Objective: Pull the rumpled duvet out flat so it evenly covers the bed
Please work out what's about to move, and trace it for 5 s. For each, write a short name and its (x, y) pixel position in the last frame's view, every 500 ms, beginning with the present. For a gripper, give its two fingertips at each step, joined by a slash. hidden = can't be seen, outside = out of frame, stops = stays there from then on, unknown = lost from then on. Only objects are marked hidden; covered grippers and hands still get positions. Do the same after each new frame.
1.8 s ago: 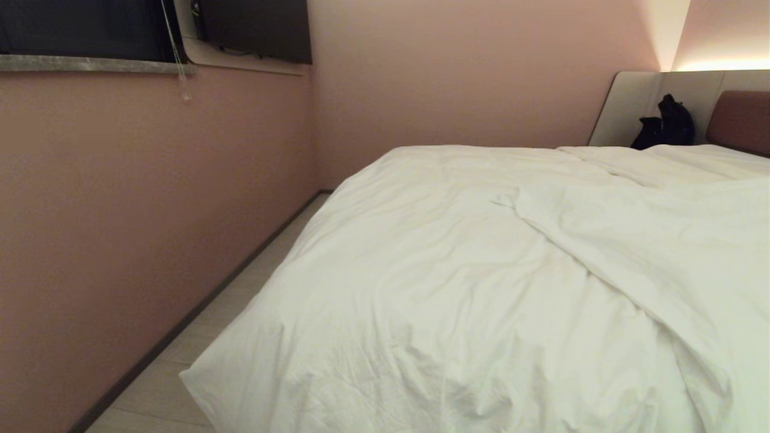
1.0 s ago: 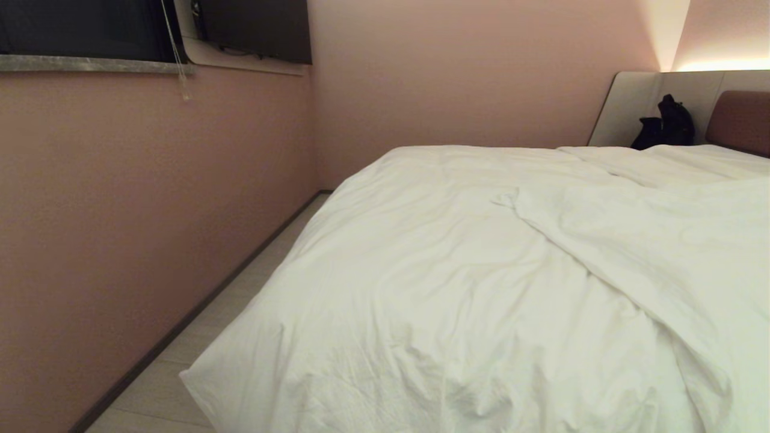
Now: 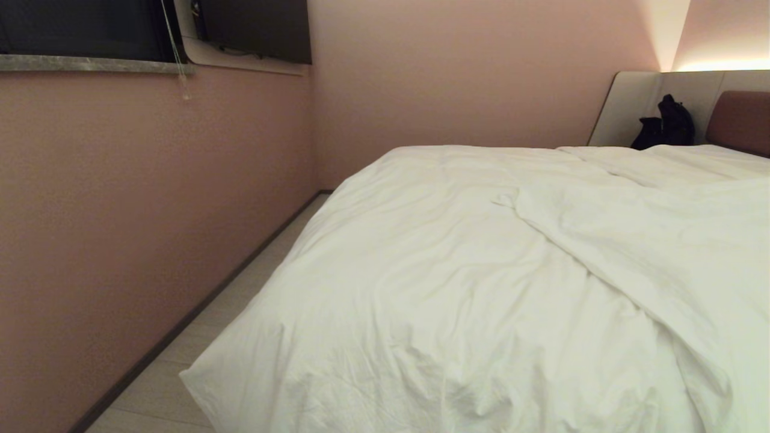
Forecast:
white duvet: (517, 293) (517, 293) (515, 290) (513, 288) (511, 286) (493, 283) (458, 281) (423, 280) (388, 279) (352, 279) (343, 277)

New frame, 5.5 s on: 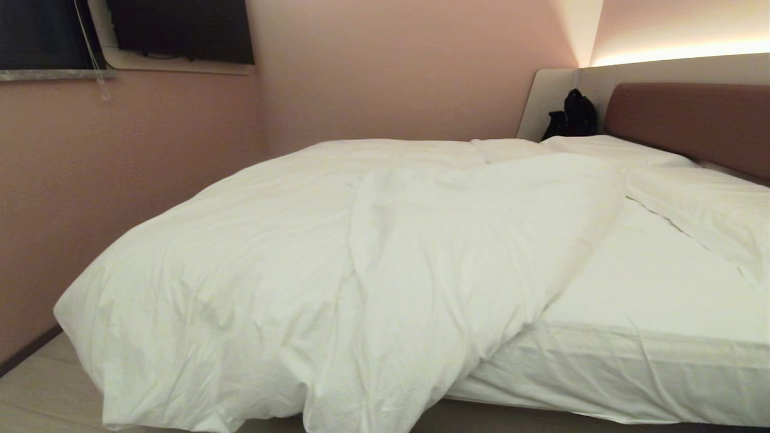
white duvet: (333, 273) (318, 273) (296, 273) stops
robot's right gripper: outside outside outside outside outside outside outside outside outside outside (721, 263)/(722, 263)

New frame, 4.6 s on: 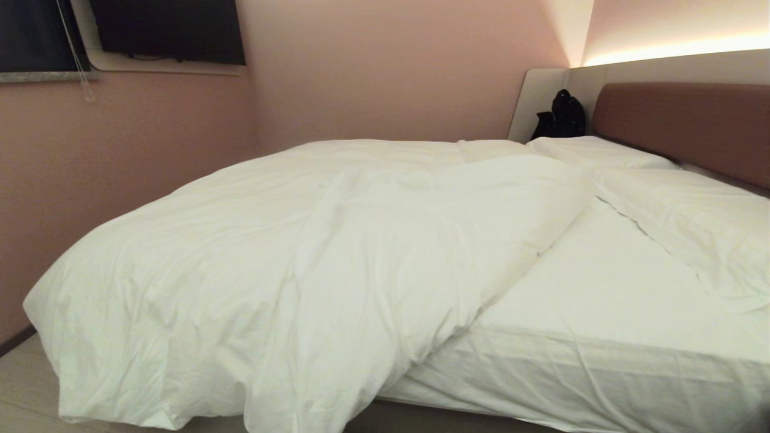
robot's right gripper: outside (686, 238)/(686, 238) (561, 205)/(561, 205) (518, 231)/(518, 231) (481, 244)/(493, 246) (440, 261)/(468, 261) (425, 285)/(458, 269) (420, 280)/(454, 259) (420, 298)/(453, 278) (427, 306)/(460, 286) (437, 296)/(454, 286)

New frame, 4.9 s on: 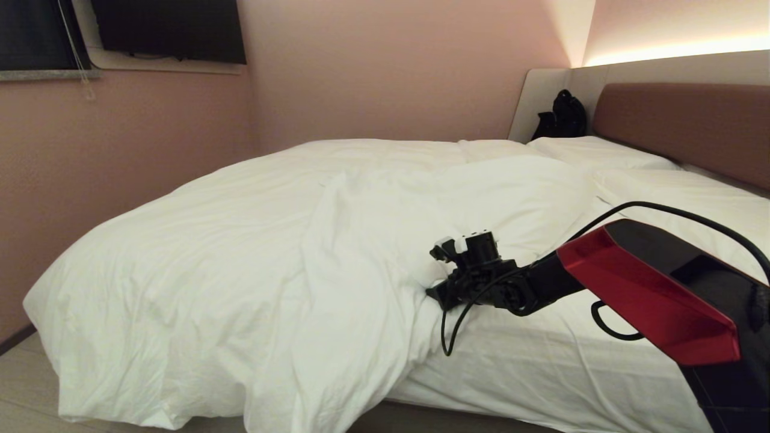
robot's right gripper: (436, 298)/(455, 287) (449, 278)/(450, 277) (475, 283)/(475, 282) (499, 298)/(499, 297) (498, 310)/(507, 306) (484, 297)/(514, 285) (464, 240)/(493, 231) (457, 226)/(457, 226) (445, 225)/(445, 225) (440, 226)/(440, 225) (429, 240)/(449, 236)

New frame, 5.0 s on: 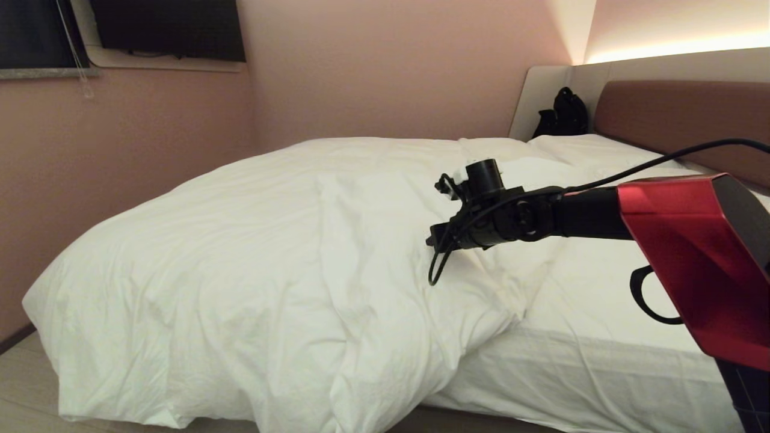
white duvet: (308, 277) (308, 277) (308, 277) (308, 277) (308, 277) (309, 277) (310, 277) (312, 277) (321, 281) (329, 284) (333, 285)
robot's right gripper: (429, 240)/(449, 236) (423, 258)/(455, 251) (426, 283)/(461, 274) (433, 289)/(461, 282) (440, 284)/(454, 281) (451, 262)/(452, 262) (473, 256)/(474, 256) (521, 281)/(522, 281) (535, 308)/(536, 308) (554, 337)/(555, 336) (541, 334)/(571, 326)

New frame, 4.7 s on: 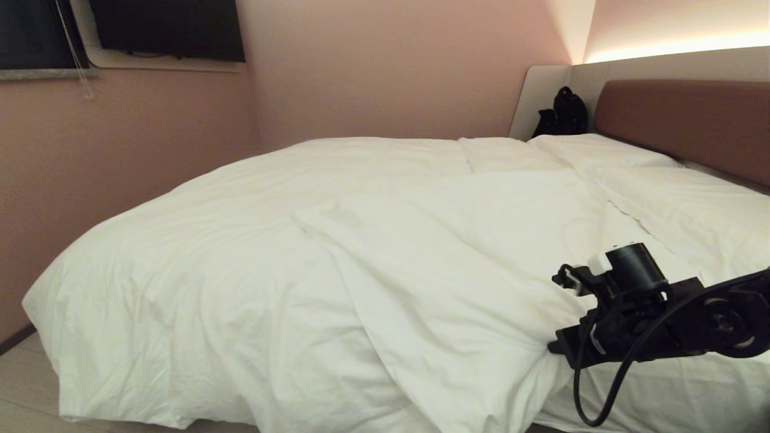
robot's right gripper: (553, 346)/(568, 342) (533, 316)/(571, 306) (513, 244)/(538, 238) (484, 219)/(484, 219) (458, 224)/(470, 222) (438, 251)/(467, 241) (432, 266)/(464, 248) (433, 291)/(465, 273) (438, 296)/(467, 283) (447, 293)/(462, 286) (464, 271)/(465, 271)

